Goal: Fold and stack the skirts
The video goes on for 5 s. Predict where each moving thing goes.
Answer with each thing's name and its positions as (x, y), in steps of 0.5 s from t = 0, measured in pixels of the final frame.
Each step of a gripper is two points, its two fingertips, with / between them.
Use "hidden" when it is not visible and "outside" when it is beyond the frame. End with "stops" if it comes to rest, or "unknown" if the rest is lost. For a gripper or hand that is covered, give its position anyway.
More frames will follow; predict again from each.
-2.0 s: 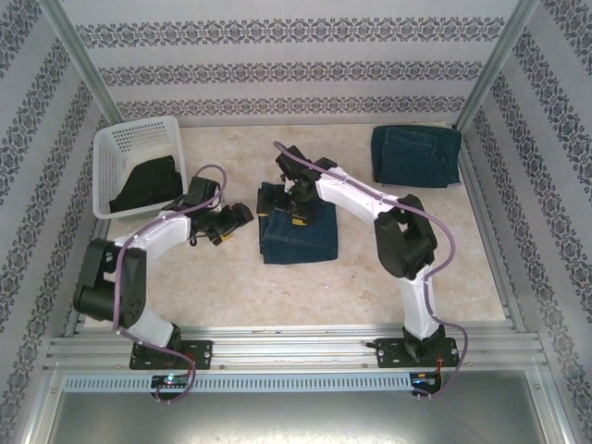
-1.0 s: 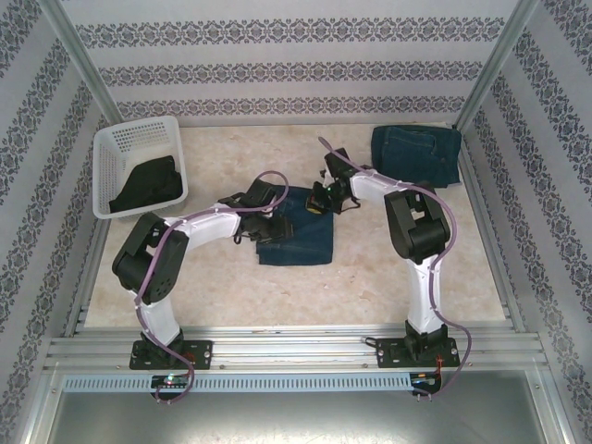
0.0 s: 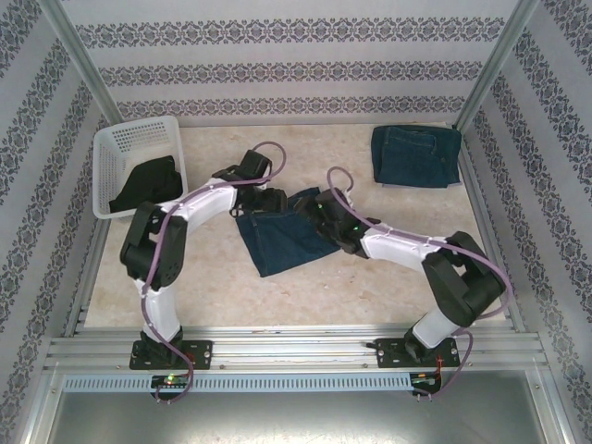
blue denim skirt: (290, 233) (290, 233) (291, 233) (291, 232) (291, 232) (291, 232) (291, 232) (291, 232) (292, 231) (313, 217) (349, 187)
robot's left gripper: (261, 206)/(281, 205) (253, 230)/(274, 219) (265, 241)/(284, 226) (263, 250)/(281, 235) (263, 249)/(281, 234) (270, 226)/(294, 211) (273, 238)/(296, 222) (272, 240)/(295, 223) (273, 240)/(295, 223) (266, 233)/(288, 216) (230, 217)/(254, 199)
robot's right gripper: (301, 207)/(319, 225) (316, 169)/(341, 174) (301, 204)/(311, 204) (300, 199)/(301, 199) (303, 198)/(311, 195) (320, 196)/(344, 196) (313, 213)/(334, 218) (306, 222)/(321, 226) (307, 222)/(313, 225) (328, 208)/(329, 208) (365, 166)/(366, 165)

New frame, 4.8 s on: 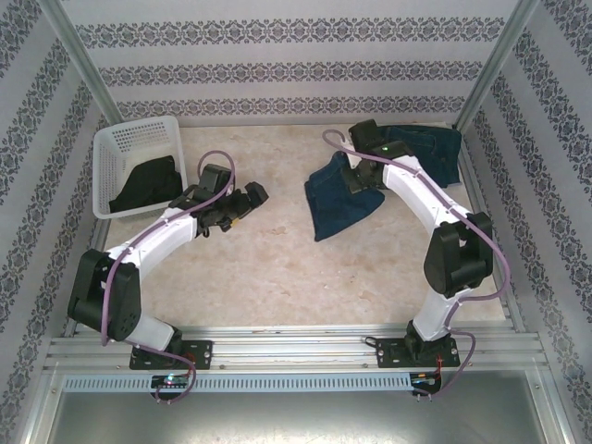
blue denim skirt: (342, 196) (359, 174) (384, 143) (411, 150) (416, 153) stops
black skirt: (150, 184) (150, 184) (150, 184) (150, 184) (150, 184) (150, 184) (152, 185) (159, 186) (187, 190) (215, 194) (246, 209)
robot's left gripper: (239, 216)/(263, 198) (225, 215)/(251, 198) (219, 214)/(245, 196) (216, 216)/(242, 196) (207, 220)/(234, 200) (158, 189)/(188, 170) (131, 185)/(158, 167) (159, 200)/(175, 189) (162, 186)/(163, 186) (201, 97)/(201, 97) (303, 180)/(304, 180)
robot's right gripper: (356, 182)/(357, 182) (369, 152)/(370, 151) (393, 124)/(394, 123) (437, 134)/(438, 134) (433, 146)/(459, 151) (446, 128)/(482, 141) (377, 187)/(403, 203) (358, 179)/(385, 192) (359, 179)/(386, 192) (365, 168)/(391, 183) (362, 167)/(387, 184)

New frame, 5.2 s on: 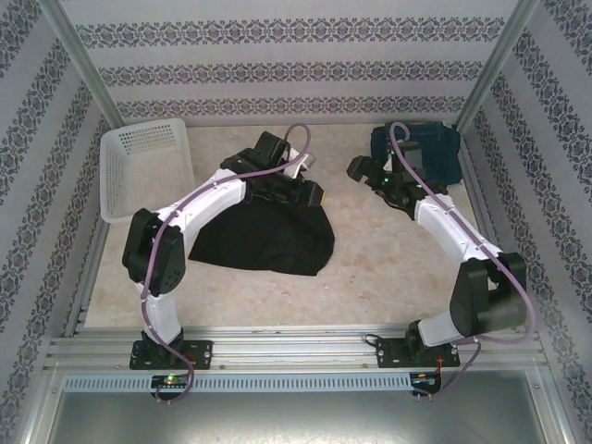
black skirt: (265, 231) (268, 227) (268, 225) (283, 223) (292, 219) (298, 215) (304, 211) (303, 211) (301, 213) stops
robot's left gripper: (311, 200)/(322, 201) (253, 198)/(280, 193) (229, 240)/(256, 226) (230, 235)/(256, 221) (254, 191)/(281, 182) (262, 173)/(289, 166) (264, 234)/(290, 221) (245, 257)/(270, 241) (246, 244)/(269, 226) (224, 265)/(247, 244) (220, 271)/(232, 262)
robot's right gripper: (353, 169)/(377, 184) (309, 198)/(336, 202) (274, 203)/(296, 193) (297, 190)/(297, 190) (364, 226)/(364, 227) (371, 230)/(384, 241) (334, 199)/(359, 215) (338, 231)/(364, 247) (320, 230)/(347, 245) (336, 239)/(360, 258) (339, 234)/(362, 254)

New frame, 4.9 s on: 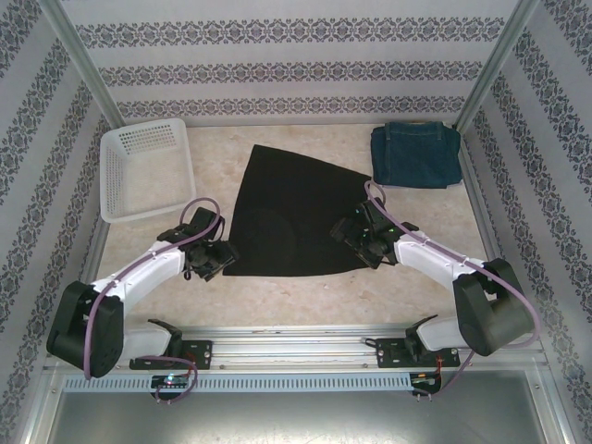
black skirt: (298, 216) (298, 216) (299, 215) (300, 214) (300, 213) (301, 205) (301, 191) (299, 194) (295, 224) stops
robot's left gripper: (218, 270)/(233, 259) (222, 274)/(233, 268) (230, 264)/(231, 264) (233, 257)/(234, 257) (234, 257)/(234, 256) (230, 228)/(231, 228) (245, 162)/(245, 162) (251, 190)/(252, 190) (224, 244)/(224, 244) (227, 194)/(228, 194) (236, 192)/(236, 191)
robot's right gripper: (338, 235)/(362, 255) (340, 233)/(363, 253) (357, 240)/(378, 260) (357, 257)/(367, 267) (362, 265)/(366, 270) (366, 240)/(366, 240) (368, 199)/(368, 199) (362, 206)/(363, 207) (366, 240)/(367, 240) (373, 218)/(373, 219) (368, 214)/(368, 215)

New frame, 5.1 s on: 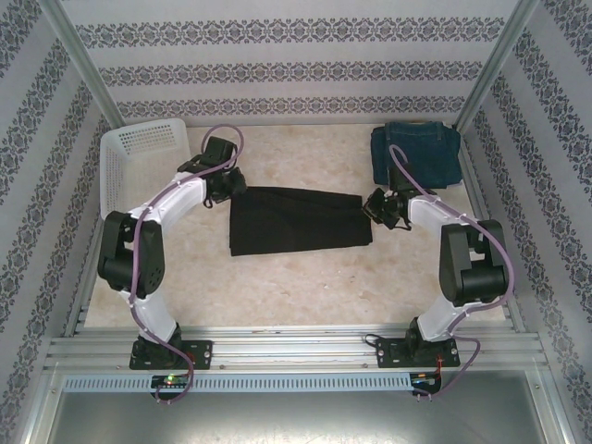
black skirt: (297, 220) (297, 220) (297, 220) (297, 220) (296, 221) (295, 220) (291, 219) (287, 215) (284, 213) stops
robot's left gripper: (235, 189)/(238, 188) (221, 190)/(243, 178) (231, 191)/(246, 188) (240, 190)/(246, 189) (242, 191)/(243, 191) (228, 187)/(229, 187) (225, 194)/(225, 194) (217, 192)/(218, 192) (202, 202)/(215, 196) (229, 193)/(247, 184) (238, 229)/(254, 218)
robot's right gripper: (367, 211)/(368, 213) (361, 187)/(373, 198) (357, 199)/(375, 208) (357, 202)/(374, 210) (361, 204)/(366, 206) (362, 194)/(362, 194) (351, 188)/(351, 188) (349, 182)/(349, 182) (331, 173)/(342, 178) (336, 184)/(357, 191) (333, 197)/(346, 203)

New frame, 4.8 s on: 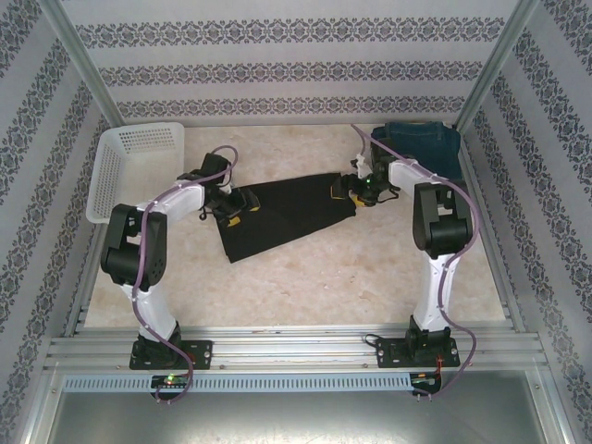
black skirt: (282, 213) (280, 216) (289, 213) (286, 216) (283, 219) (282, 220) (280, 220) (280, 220) (278, 220) (270, 219) (257, 222)
robot's left gripper: (239, 219)/(255, 208) (238, 229)/(254, 218) (239, 227)/(252, 219) (236, 227)/(249, 220) (238, 214)/(260, 201) (245, 240)/(267, 222) (226, 219)/(252, 204) (222, 231)/(248, 217) (222, 231)/(247, 217) (223, 231)/(249, 218) (202, 222)/(228, 206)
robot's right gripper: (334, 196)/(351, 202) (323, 203)/(330, 207) (338, 199)/(339, 199) (341, 198)/(364, 205) (342, 200)/(347, 203) (327, 220)/(331, 223) (346, 202)/(360, 211) (336, 213)/(348, 220) (334, 218)/(335, 219) (308, 199)/(309, 199) (274, 204)/(276, 204)

